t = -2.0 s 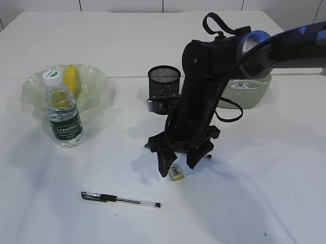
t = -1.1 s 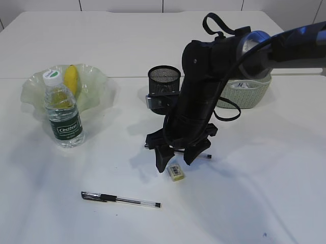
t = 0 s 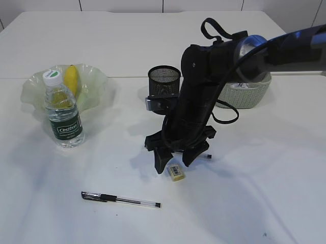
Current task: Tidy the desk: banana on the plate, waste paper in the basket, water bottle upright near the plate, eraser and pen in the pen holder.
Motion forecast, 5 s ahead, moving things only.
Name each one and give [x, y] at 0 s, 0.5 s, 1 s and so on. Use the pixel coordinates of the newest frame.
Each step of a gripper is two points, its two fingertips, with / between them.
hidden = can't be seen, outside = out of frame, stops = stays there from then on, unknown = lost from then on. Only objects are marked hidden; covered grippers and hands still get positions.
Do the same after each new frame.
robot's right gripper: [159, 172]/[182, 165] [160, 173]/[182, 167] [160, 175]/[183, 168] [165, 176]/[187, 168] [170, 176]/[191, 167] [173, 175]/[194, 165] [170, 175]/[192, 165] [170, 175]/[188, 167] [168, 177]/[186, 170] [164, 176]/[182, 170] [165, 175]/[181, 170]

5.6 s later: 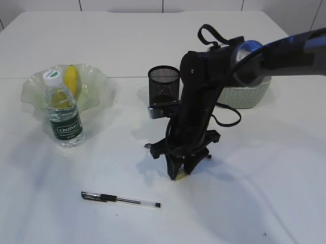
small yellow eraser: [179, 172] [178, 173] [177, 172] [176, 166] [176, 159] [173, 137] [168, 105] [164, 72] [165, 51] [169, 42] [168, 48]
robot's right gripper: [171, 177]/[184, 173] [171, 183]/[184, 178] [170, 179]/[183, 174] [174, 177]/[183, 173] [170, 168]/[179, 165] [162, 143]/[170, 140] [155, 105]/[164, 102] [157, 79]/[165, 76] [163, 49]/[172, 47] [165, 41]/[173, 39] [163, 51]/[172, 49]

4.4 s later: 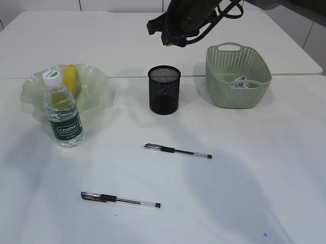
small yellow eraser: [170, 41] [168, 48] hidden hidden hidden [164, 101] hidden [169, 100] [169, 100] [169, 100] hidden
robot's right gripper: [165, 42]/[174, 40] [163, 49]/[172, 47] [162, 66]/[170, 64] [162, 66]/[170, 64] [161, 77]/[170, 75] [161, 84]/[175, 80] [167, 60]/[181, 56] [167, 73]/[178, 66] [167, 73]/[178, 67] [160, 78]/[168, 71] [166, 121]/[173, 114]

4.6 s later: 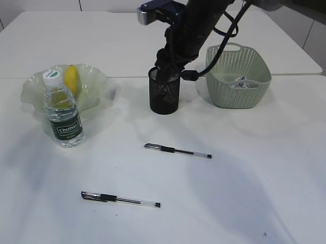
robot's right gripper: [161, 83]/[169, 76] [164, 123]/[171, 115] [160, 124]/[165, 118] [162, 132]/[164, 125] [160, 148]/[162, 141] [161, 156]/[162, 149] [162, 156]/[163, 149] [171, 155]/[171, 147] [169, 155]/[170, 147] [160, 159]/[161, 153] [160, 157]/[160, 155]

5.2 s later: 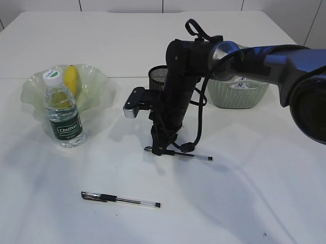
clear pen with black grip: [178, 154] [165, 140] [152, 126] [139, 112] [134, 104] [127, 85] [128, 69] [129, 48] [143, 29] [141, 30] [150, 45]
robot's right gripper: [159, 155]/[160, 153] [144, 125]/[144, 124] [121, 102]/[122, 100] [118, 102]/[119, 100] [115, 99]/[116, 98] [106, 71]/[108, 70] [111, 54]/[112, 53] [114, 29]/[115, 28] [128, 9]/[129, 7] [131, 10]/[133, 8] [139, 26]/[141, 26]

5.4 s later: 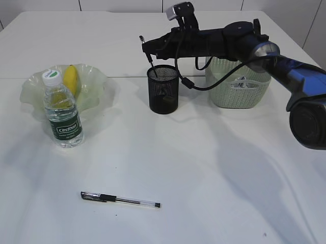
clear pen with black grip: [152, 66] [158, 70] [161, 78] [162, 82] stops
robot's right gripper: [144, 48]/[145, 47] [151, 53]/[152, 52] [154, 58]/[157, 57] [154, 57]/[158, 55] [166, 32]/[171, 30] [159, 6]/[167, 5] outside outside outside outside outside

